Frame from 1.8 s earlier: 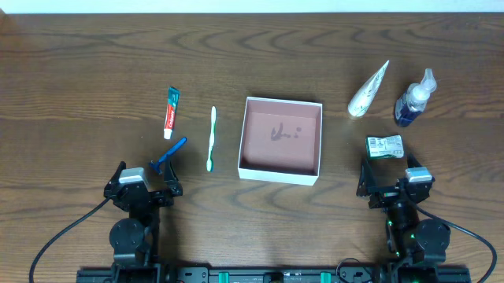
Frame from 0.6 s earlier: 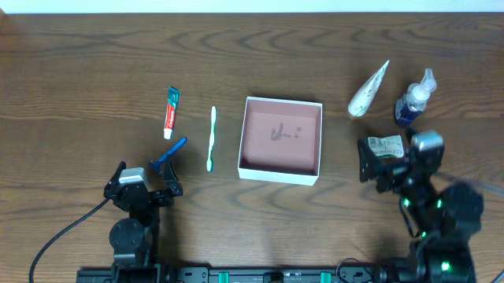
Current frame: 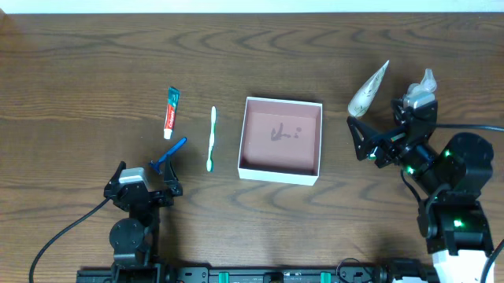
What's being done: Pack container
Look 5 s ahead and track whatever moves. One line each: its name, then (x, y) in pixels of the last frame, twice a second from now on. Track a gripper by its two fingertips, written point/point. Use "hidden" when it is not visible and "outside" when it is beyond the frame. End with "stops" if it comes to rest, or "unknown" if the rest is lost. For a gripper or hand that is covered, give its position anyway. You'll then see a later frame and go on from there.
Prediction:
white lotion tube: (367, 92) (367, 92) (367, 92) (367, 92) (368, 89) (367, 87) (368, 82) (324, 77) (287, 95) (263, 105) (257, 104)
robot's right gripper: (351, 117)/(389, 102) (365, 78)/(406, 75) (360, 72)/(400, 75) (355, 75)/(389, 84) (362, 74)/(377, 78) (374, 78)/(374, 78) (380, 80)/(380, 80) (336, 75)/(336, 75) (281, 93)/(281, 93) (268, 97)/(268, 97) (263, 97)/(263, 97)

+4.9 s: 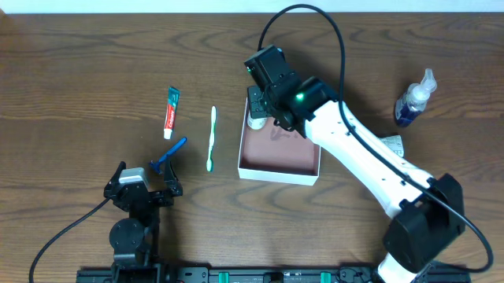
robot's right gripper: (263, 97)/(263, 97) (254, 95)/(268, 93) (256, 99)/(264, 99) (261, 98)/(264, 98) (247, 100)/(274, 103) (291, 70)/(337, 75) (399, 81)/(438, 106) (386, 123)/(410, 149) (380, 132)/(400, 157) (378, 140)/(394, 159) (380, 147)/(390, 157)

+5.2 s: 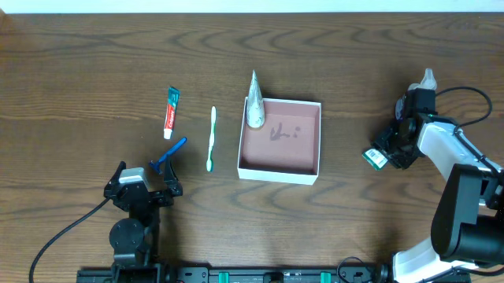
green and white soap packet: (382, 151) (374, 130) (321, 124) (276, 132) (267, 140) (260, 146) stops
robot's right gripper: (377, 149)/(387, 158) (371, 125)/(381, 133) (313, 122)/(325, 124) (269, 131)/(282, 132) (257, 140)/(269, 141) (251, 141)/(269, 144) (256, 144)/(272, 146) (328, 102)/(361, 110) (417, 74)/(451, 90) (414, 75)/(447, 89) (417, 78)/(445, 90)

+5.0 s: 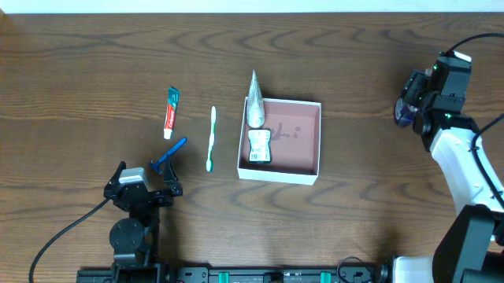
blue pump bottle: (414, 101) (413, 101) (410, 102) (398, 97) (372, 83) (326, 99) (289, 112) (283, 114) (279, 115) (275, 115) (274, 114)
robot's right gripper: (417, 78)/(445, 90) (416, 83)/(434, 90) (420, 81)/(428, 84) (410, 80)/(416, 82) (384, 62)/(390, 64) (320, 78)/(326, 79) (292, 90)/(297, 90) (287, 92)/(293, 93) (282, 92)/(288, 93) (270, 89)/(294, 92) (264, 84)/(301, 88)

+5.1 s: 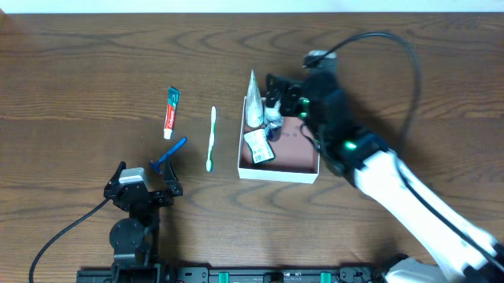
red and teal toothpaste tube: (171, 112) (171, 112) (171, 112) (171, 112) (171, 112) (171, 112) (171, 112) (171, 112) (168, 105) (162, 85) (227, 83)
green and white toothbrush: (212, 139) (212, 139) (212, 139) (212, 139) (212, 139) (212, 139) (212, 139) (212, 139) (209, 139) (201, 140) (198, 140)
robot's left gripper: (125, 163)/(166, 158) (125, 163)/(166, 157) (127, 164)/(168, 158) (133, 151)/(173, 143) (164, 144)/(199, 141) (157, 108)/(194, 109) (154, 113)/(189, 111) (161, 121)/(182, 120) (164, 122)/(173, 121) (163, 115)/(164, 115) (240, 98)/(241, 99)
robot's right gripper: (271, 75)/(309, 80) (398, 55)/(435, 80) (455, 89)/(480, 124) (447, 98)/(472, 133) stops

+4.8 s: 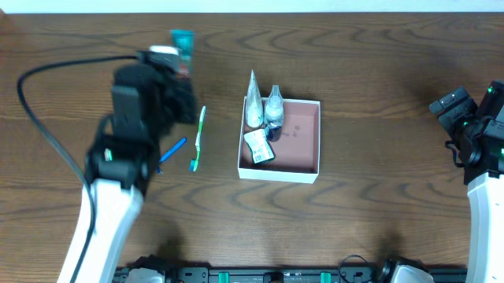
red and teal toothpaste tube: (181, 68) (297, 105) (296, 117) (291, 125) (287, 132) hidden hidden hidden (287, 148) stops
robot's left gripper: (184, 81)/(186, 81) (290, 120)/(291, 120) (296, 133)/(297, 133) (289, 143)/(290, 143) (288, 145)/(290, 145) (287, 145)/(291, 145) (286, 144)/(293, 145) (222, 128)/(249, 133) (165, 121)/(194, 118) (183, 137)/(209, 137) (186, 141)/(211, 141)

